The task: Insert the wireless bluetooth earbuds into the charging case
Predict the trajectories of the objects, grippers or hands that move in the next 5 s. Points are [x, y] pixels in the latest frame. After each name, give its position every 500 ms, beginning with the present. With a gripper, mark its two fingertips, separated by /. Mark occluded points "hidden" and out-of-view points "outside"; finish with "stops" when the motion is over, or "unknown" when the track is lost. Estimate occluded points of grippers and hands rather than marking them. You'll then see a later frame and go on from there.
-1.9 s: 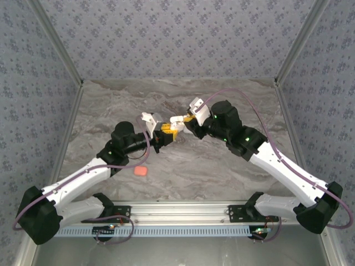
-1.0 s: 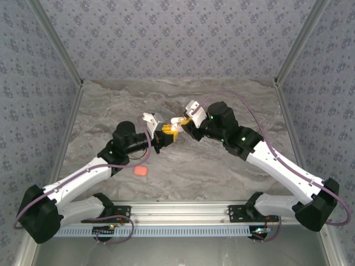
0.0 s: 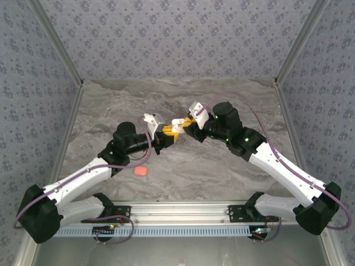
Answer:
white charging case: [178, 126] [178, 126] [177, 126] [178, 123] [179, 123] [179, 123] [180, 127] [182, 135] [185, 141] [188, 142] [190, 144]
robot's left gripper: [177, 130]/[178, 133] [177, 131]/[178, 133] [176, 131]/[178, 133] [177, 128]/[178, 131] [177, 129]/[179, 131] [177, 128]/[179, 131] [178, 129]/[180, 131] [178, 133]/[180, 135] [185, 143]/[187, 144] [186, 145]/[190, 145] [176, 137]/[184, 137]
robot's right gripper: [182, 125]/[185, 121] [182, 127]/[184, 122] [180, 129]/[184, 123] [189, 122]/[197, 111] [179, 131]/[186, 119] [177, 134]/[182, 120] [181, 133]/[187, 118] [208, 114]/[223, 108] [214, 112]/[229, 108] [214, 115]/[230, 112] [214, 120]/[229, 114]

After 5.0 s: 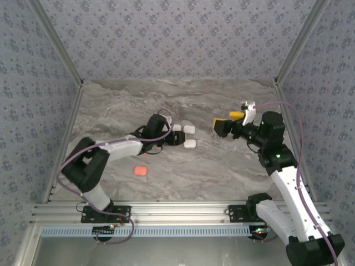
coral charging case: [140, 171] [140, 171] [140, 171] [140, 171] [145, 162] [156, 148] [180, 123] stops
robot's left gripper: [176, 137]/[184, 137] [140, 118]/[153, 116] [117, 132]/[131, 126] [110, 136]/[125, 128] [110, 137]/[125, 128] [122, 124]/[135, 119] [157, 119]/[164, 121] [173, 122]/[178, 126] [177, 125]/[180, 127] [178, 124]/[179, 125] [178, 127]/[179, 129]
robot's right gripper: [214, 119]/[229, 114] [177, 163]/[186, 143] [155, 178]/[160, 158] [143, 177]/[145, 161] [141, 175]/[142, 167] [156, 150]/[159, 142] [181, 128]/[186, 119] [180, 131]/[184, 122] [179, 129]/[182, 120] [181, 132]/[190, 113] [188, 129]/[200, 109]

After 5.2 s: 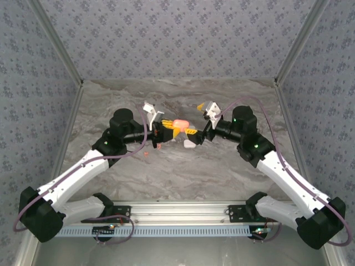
coral charging case: [181, 126] [180, 125] [166, 122] [152, 120] [139, 122] [126, 124] [129, 123] [131, 123] [145, 123] [164, 124] [173, 124]
coral earbud: [146, 154] [146, 154] [146, 154] [146, 154] hidden hidden hidden hidden hidden [175, 119] [173, 119]
robot's left gripper: [178, 127]/[179, 129] [178, 128]/[179, 131] [170, 124]/[172, 126] [147, 124]/[150, 126] [128, 129]/[131, 130] [125, 129]/[128, 130] [127, 128]/[130, 129] [129, 128]/[132, 129] [142, 126]/[145, 128] [164, 127]/[166, 128] [174, 126]/[175, 128]
robot's right gripper: [185, 128]/[197, 109] [186, 119]/[200, 101] [195, 113]/[211, 99] [175, 135]/[183, 131] [149, 146]/[155, 142] [141, 153]/[146, 149] [144, 154]/[147, 151] [147, 156]/[148, 154] [169, 134]/[171, 133] [182, 115]/[184, 114] [173, 116]/[175, 114]

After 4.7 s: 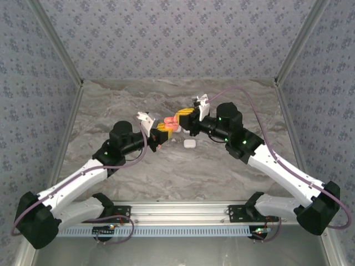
coral charging case: [171, 124] [174, 123] [175, 123] [175, 123] [166, 123] [146, 122] [140, 124] [141, 125] [149, 129] [159, 134] [166, 135]
coral earbud: [175, 119] [172, 120] [171, 121] [171, 122] [163, 123] [144, 124] [138, 126] [139, 126] [147, 130] [157, 134] [163, 135]
robot's left gripper: [169, 128]/[171, 129] [174, 126]/[175, 128] [174, 126]/[176, 128] [174, 127]/[176, 128] [167, 125]/[169, 126] [145, 125]/[147, 127] [140, 129]/[143, 131] [141, 129]/[144, 131] [141, 130]/[144, 131] [154, 135]/[156, 137] [168, 138]/[169, 141]
robot's right gripper: [177, 115]/[179, 113] [173, 117]/[175, 115] [173, 117]/[175, 115] [170, 123]/[174, 120] [181, 116]/[189, 110] [175, 133]/[182, 130] [158, 140]/[164, 138] [156, 146]/[161, 144] [159, 146]/[161, 145] [178, 124]/[180, 123] [187, 124]/[188, 121]

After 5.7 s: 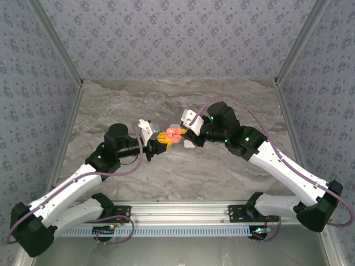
coral charging case: [173, 136] [174, 137] [174, 137] [175, 135] [175, 134] [175, 134] [174, 135] [172, 137] [173, 143] [175, 143] [176, 143]
robot's left gripper: [171, 138]/[172, 141] [171, 139]/[172, 142] [172, 140]/[173, 142] [172, 138]/[173, 140] [172, 137]/[173, 139] [172, 137]/[174, 139] [172, 135]/[173, 138] [169, 140]/[171, 140] [171, 145]/[173, 145] [170, 145]/[176, 144] [154, 134]/[167, 133]
robot's right gripper: [180, 131]/[181, 127] [179, 136]/[180, 132] [180, 137]/[181, 133] [181, 140]/[184, 130] [182, 140]/[189, 122] [174, 146]/[177, 130] [178, 144]/[184, 127] [206, 118]/[223, 112] [209, 120]/[227, 116] [211, 120]/[229, 118] [220, 122]/[239, 121]

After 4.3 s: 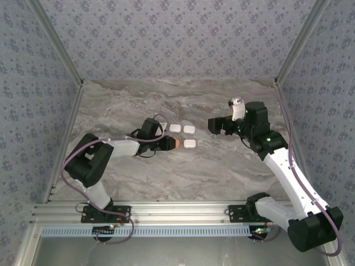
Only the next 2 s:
robot's left gripper: [172, 144]/[175, 144] [163, 142]/[172, 141] [132, 125]/[150, 125] [111, 128]/[131, 128] [109, 132]/[128, 134]
robot's right gripper: [209, 120]/[227, 117] [215, 119]/[233, 117] [238, 129]/[259, 133] [243, 135]/[263, 140] [238, 125]/[257, 126]

